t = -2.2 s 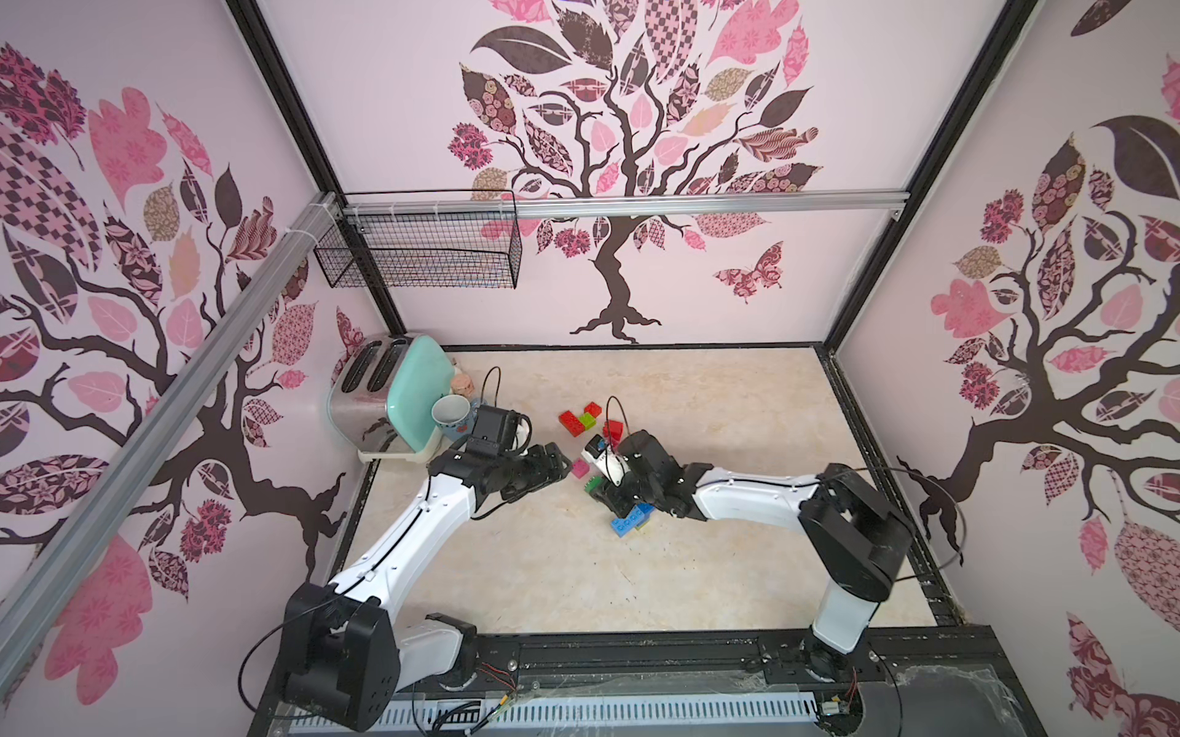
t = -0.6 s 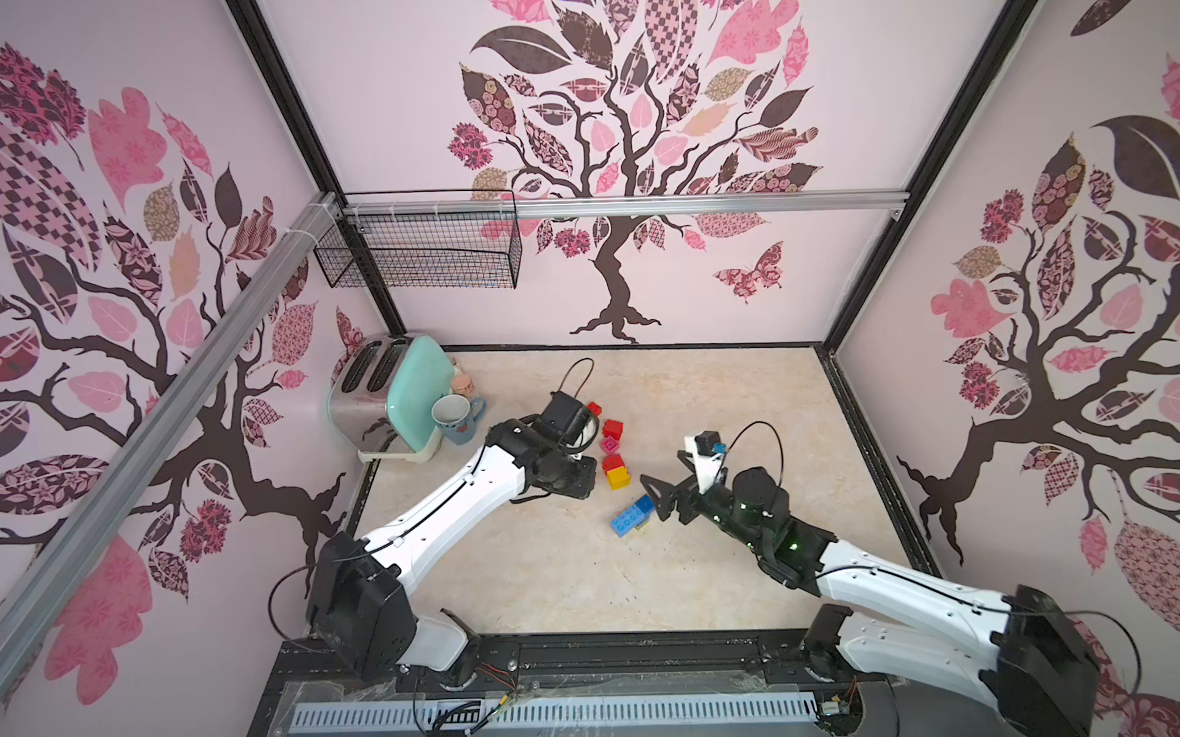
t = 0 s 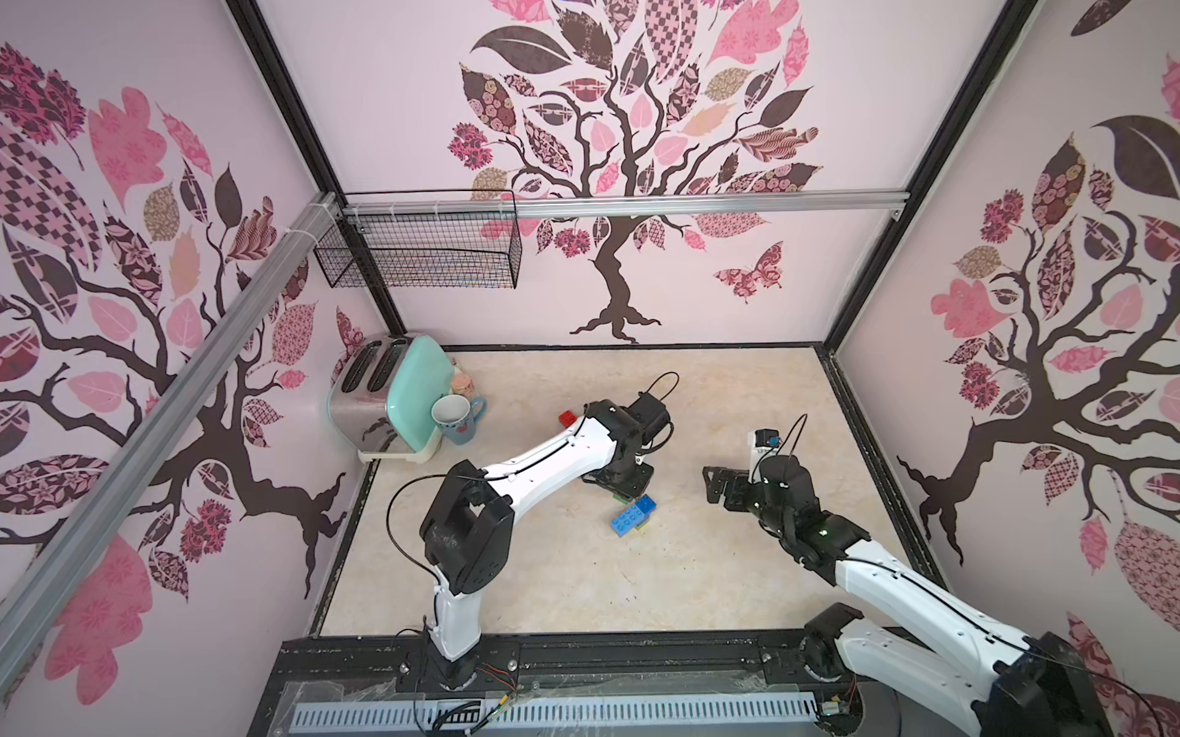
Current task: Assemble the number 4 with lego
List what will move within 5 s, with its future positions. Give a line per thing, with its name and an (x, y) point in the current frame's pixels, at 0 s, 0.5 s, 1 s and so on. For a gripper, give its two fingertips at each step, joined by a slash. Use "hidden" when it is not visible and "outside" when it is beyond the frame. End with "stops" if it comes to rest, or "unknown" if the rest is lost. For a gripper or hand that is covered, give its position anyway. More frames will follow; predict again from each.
robot's left gripper: (617, 487)/(630, 493) (635, 494)/(646, 503) (634, 497)/(644, 506) (636, 499)/(645, 509) (636, 499)/(645, 510) (636, 498)/(644, 509) (635, 498)/(643, 509) (635, 499)/(644, 510) (637, 504)/(645, 515) (637, 504)/(645, 515) (625, 512)/(637, 530)

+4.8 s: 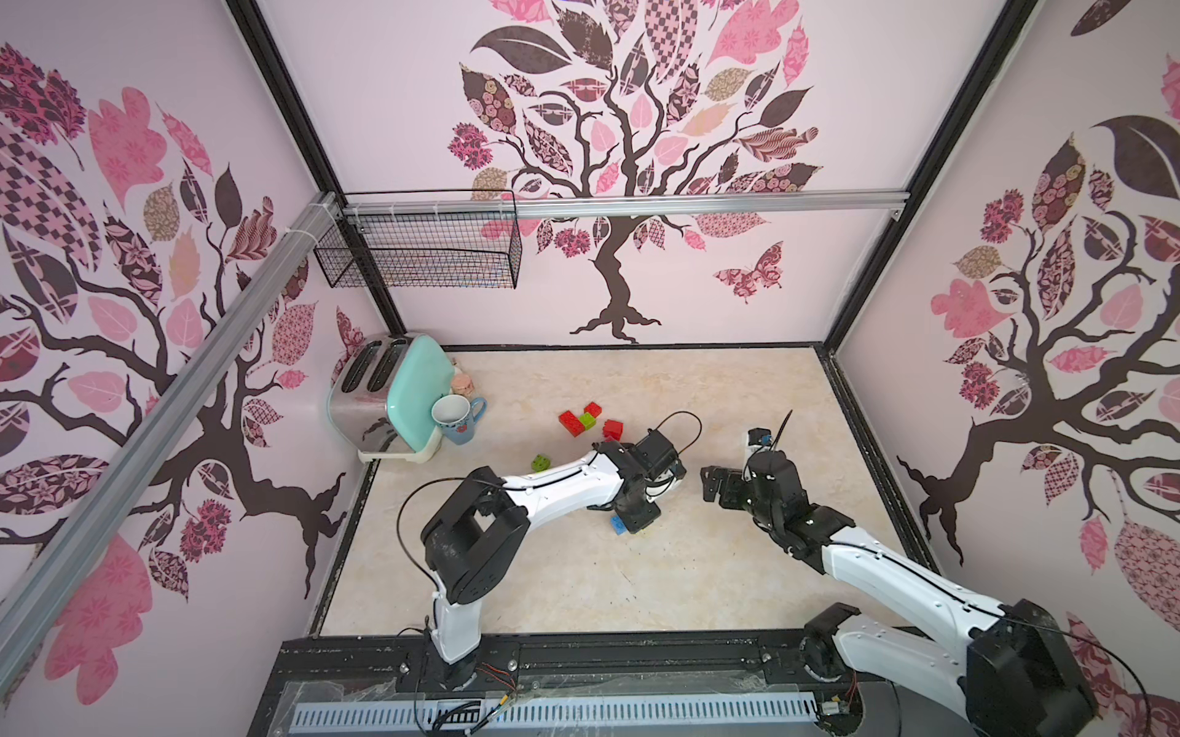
pink lego brick: hidden hidden hidden hidden hidden (579, 468) (579, 468) hidden hidden (632, 461) hidden
robot's left gripper: (631, 506)/(642, 522) (622, 513)/(634, 532) (618, 489)/(641, 521) (554, 435)/(600, 453) (494, 457)/(541, 443) (468, 472)/(514, 451) (461, 478)/(508, 456) (460, 479)/(507, 458) (464, 478)/(511, 459) (498, 476)/(544, 462) (531, 490)/(575, 482)
robot's right gripper: (702, 471)/(744, 475) (702, 471)/(744, 475) (701, 471)/(743, 475) (665, 462)/(698, 458) (613, 447)/(640, 440) (570, 463)/(593, 451) (569, 464)/(587, 453) (570, 472)/(585, 461) (571, 470)/(582, 462) (608, 457)/(620, 449) (642, 490)/(654, 483)

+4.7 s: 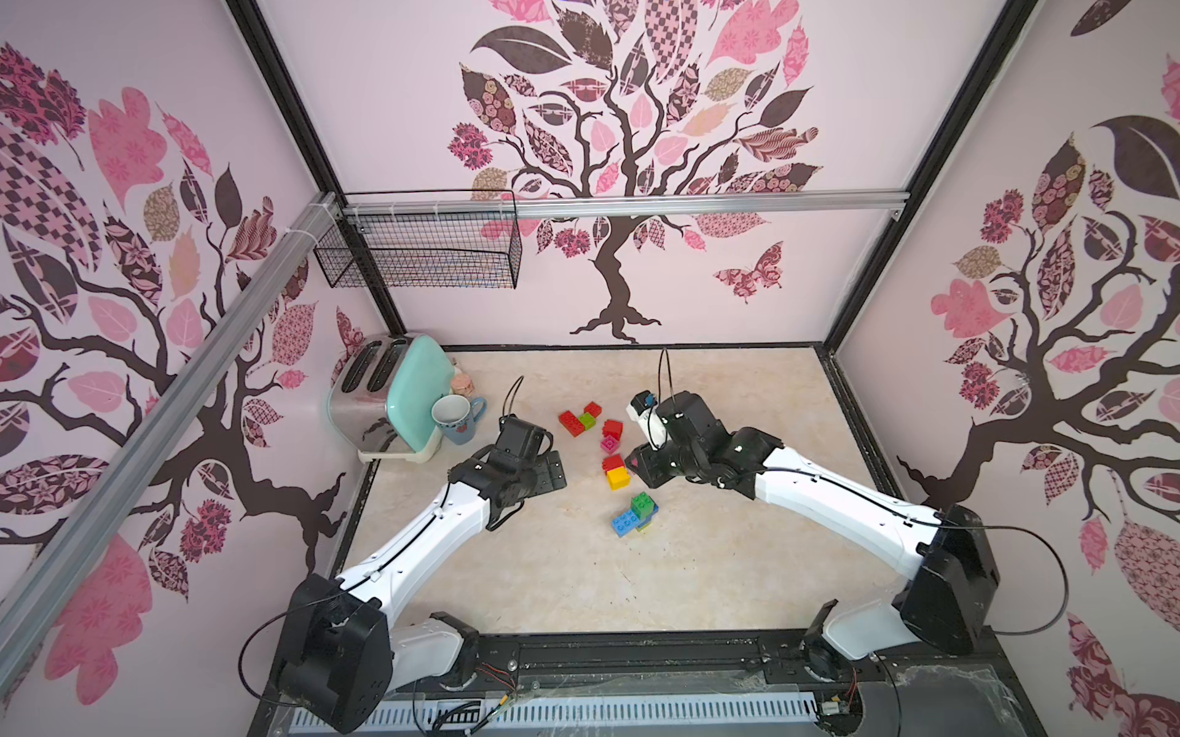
robot's left gripper: (513, 481)/(557, 470) (538, 496)/(582, 490) (540, 500)/(584, 495) (543, 503)/(587, 499) (562, 513)/(604, 509) (570, 514)/(611, 510) (571, 514)/(612, 510) (562, 507)/(604, 504) (554, 499)/(597, 498) (551, 500)/(594, 498) (522, 476)/(566, 467)
robot's right gripper: (627, 463)/(639, 456) (639, 498)/(652, 490) (636, 499)/(649, 492) (637, 500)/(650, 493) (638, 499)/(652, 495) (638, 501)/(652, 497) (640, 503)/(654, 498) (641, 499)/(655, 494) (640, 494)/(655, 489) (636, 498)/(667, 487) (613, 456)/(651, 443)

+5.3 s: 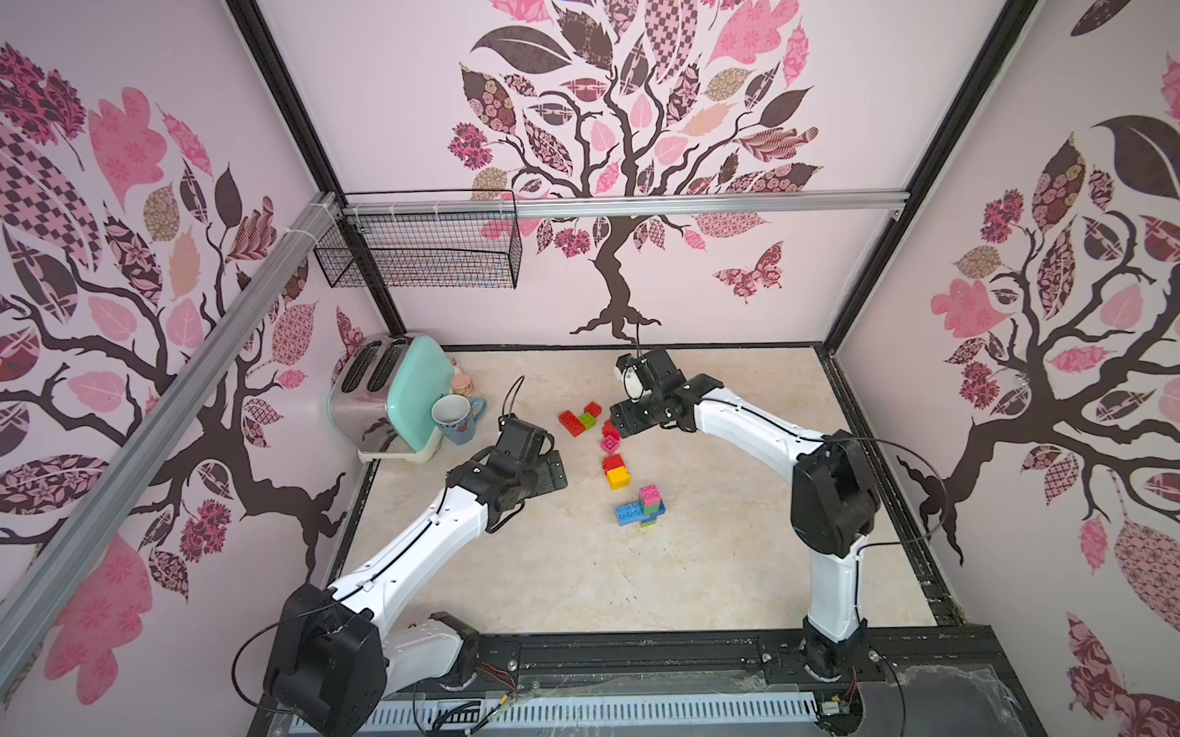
robot's left gripper: (513, 480)/(558, 468) (511, 484)/(556, 472) (509, 484)/(555, 473) (509, 488)/(555, 476) (511, 488)/(556, 476) (511, 490)/(556, 479) (511, 490)/(556, 479) (531, 489)/(575, 481) (576, 439)/(612, 436) (598, 445)/(625, 446) (613, 436)/(623, 436)
robot's right gripper: (611, 422)/(639, 410) (591, 416)/(611, 403) (602, 431)/(617, 421) (612, 433)/(629, 422) (615, 437)/(631, 425) (610, 442)/(625, 427) (616, 437)/(626, 428) (626, 440)/(636, 432) (612, 445)/(622, 433) stops

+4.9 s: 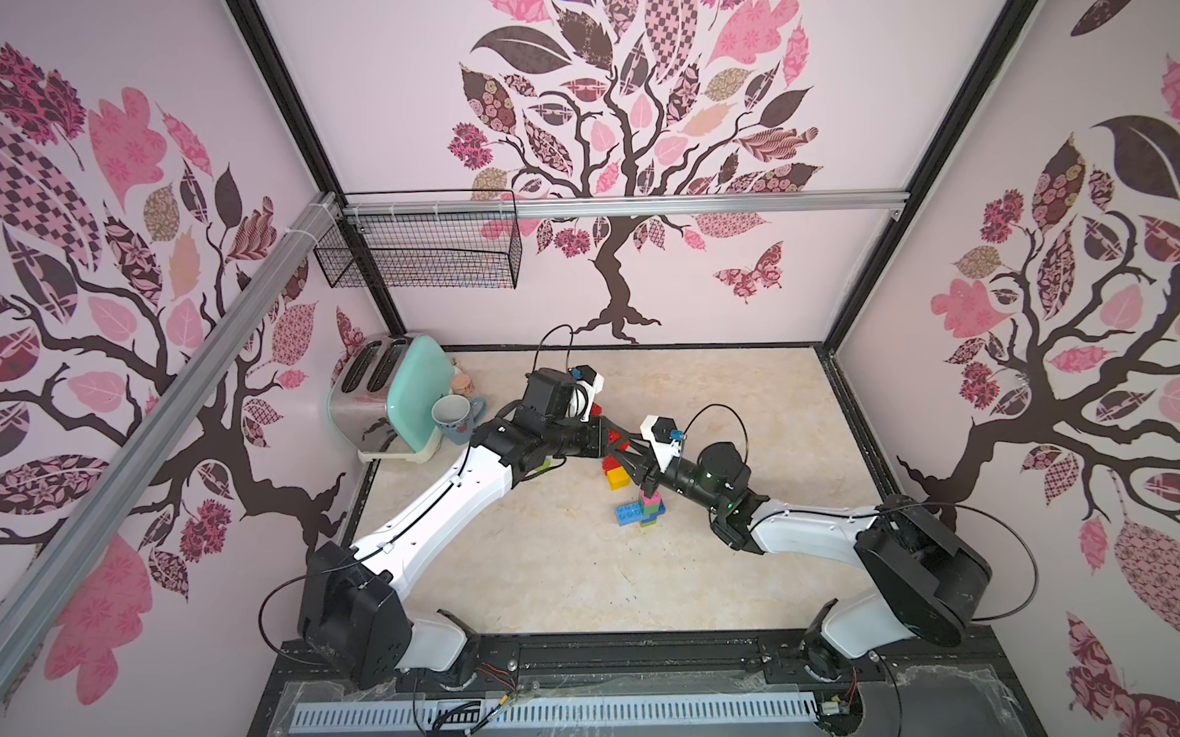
red lego brick: (616, 440) hidden hidden hidden hidden hidden (575, 521) stops
robot's left gripper: (614, 436)/(623, 436) (560, 489)/(573, 491) (571, 516)/(582, 521) (557, 521)/(587, 531) (545, 503)/(589, 513) (546, 493)/(590, 499) (556, 503)/(595, 519) (559, 507)/(590, 520) (559, 511)/(583, 520) stops
robot's right gripper: (609, 449)/(618, 437) (640, 465)/(677, 438) (701, 449)/(747, 445) (703, 451)/(749, 448) (696, 448)/(742, 446) (698, 457)/(744, 455) stops

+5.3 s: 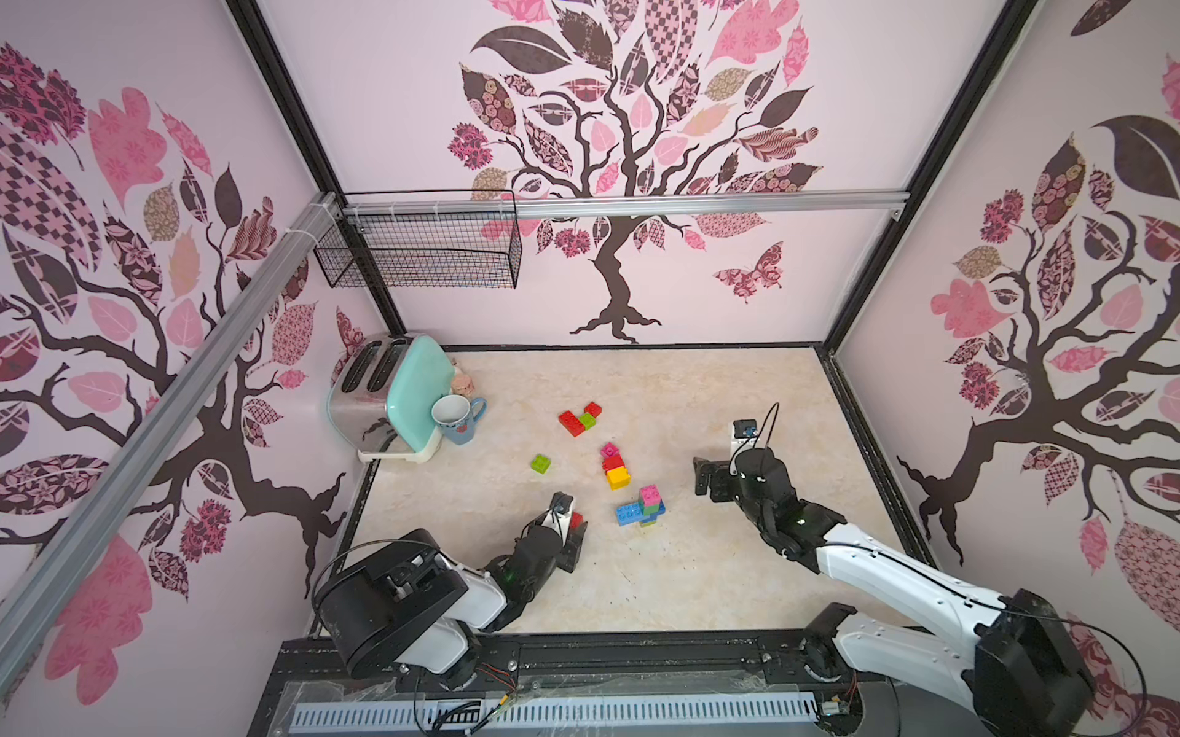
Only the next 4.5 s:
red lego brick: (575, 521) (575, 520) (563, 497) (555, 489) (559, 491) (567, 490) (577, 489) (588, 495) (600, 497) (612, 499)
robot's left gripper: (564, 515)/(585, 525) (569, 516)/(582, 521) (559, 495)/(573, 498) (551, 488)/(565, 489) (552, 489)/(566, 489) (560, 485)/(574, 488) (576, 487)/(589, 494) (591, 494)/(603, 502) (604, 500)/(613, 510) (611, 496)/(621, 506)
robot's right gripper: (695, 459)/(740, 456) (692, 460)/(737, 457) (664, 474)/(699, 469) (636, 506)/(662, 494) (639, 502)/(656, 492) (628, 498)/(639, 488) stops

